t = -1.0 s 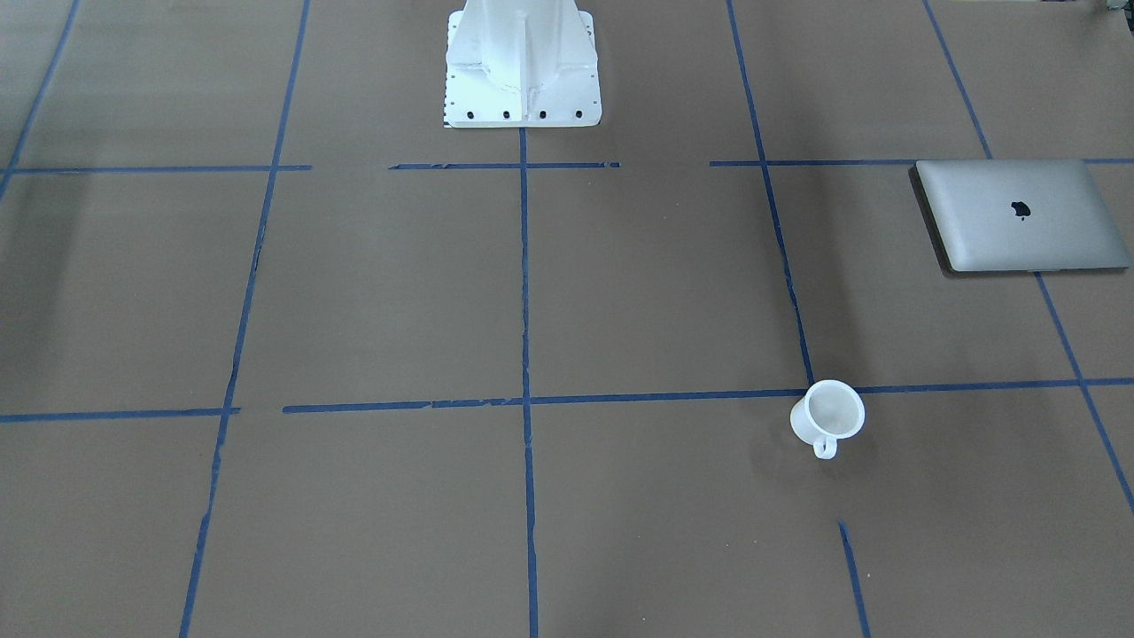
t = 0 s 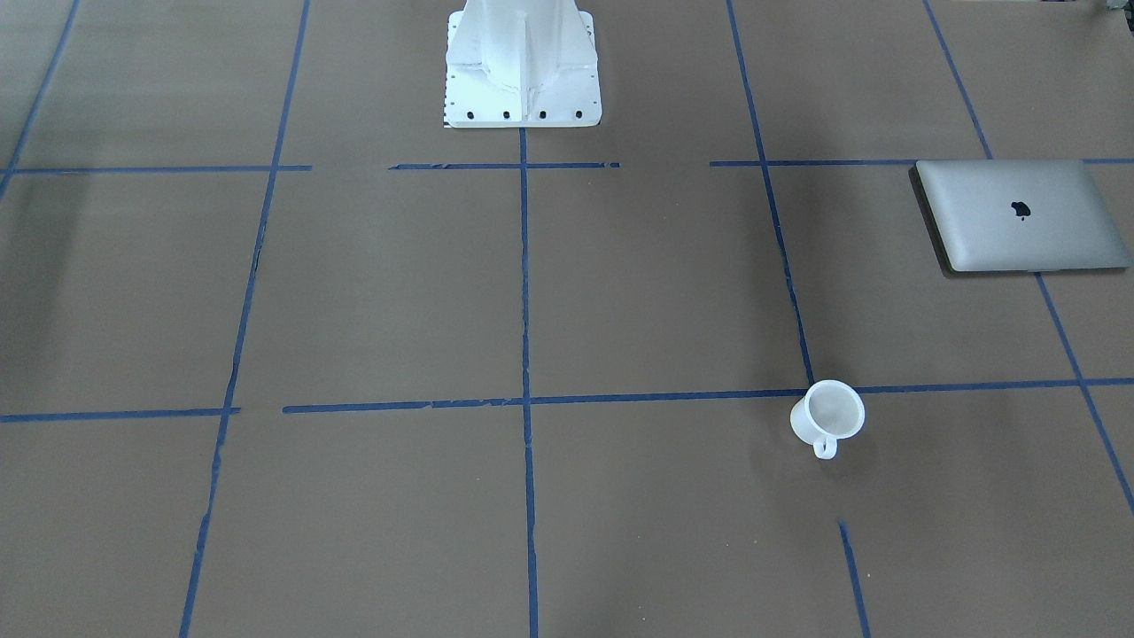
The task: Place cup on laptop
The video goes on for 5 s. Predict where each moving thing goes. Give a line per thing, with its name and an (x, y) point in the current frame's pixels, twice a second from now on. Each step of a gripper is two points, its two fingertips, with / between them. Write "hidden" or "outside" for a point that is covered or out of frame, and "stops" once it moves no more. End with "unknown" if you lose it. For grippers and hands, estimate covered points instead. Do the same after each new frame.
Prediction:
white cup: (827, 416) (827, 416) (827, 416) (827, 416) (826, 415) (824, 414) (822, 413) (865, 418) (982, 305) (1047, 226) (1050, 196)
robot gripper: outside outside outside (836, 431)/(893, 429) (829, 435)/(871, 434) (821, 440)/(849, 439) (814, 445)/(826, 445) (854, 451)/(867, 451) (974, 337)/(986, 337) (1042, 256)/(1054, 256) (1048, 223)/(1060, 223)

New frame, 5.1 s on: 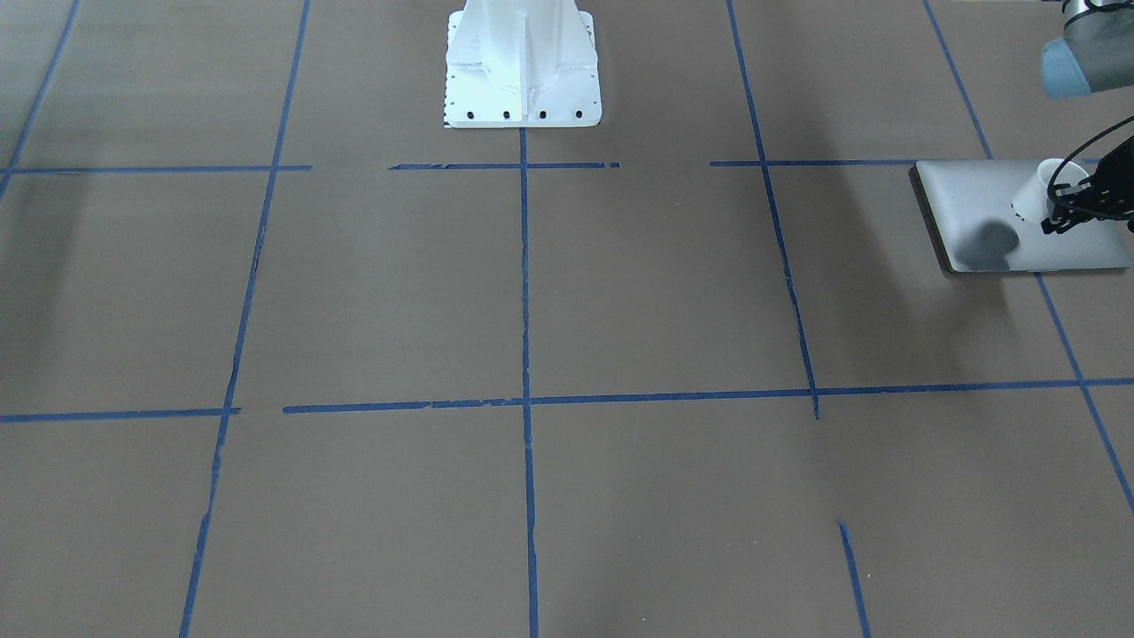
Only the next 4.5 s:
robot gripper: (1049, 218)/(1061, 218) (1049, 223)/(1061, 223) (1036, 228)/(1070, 228) (1073, 222)/(1114, 222) outside outside outside outside outside outside

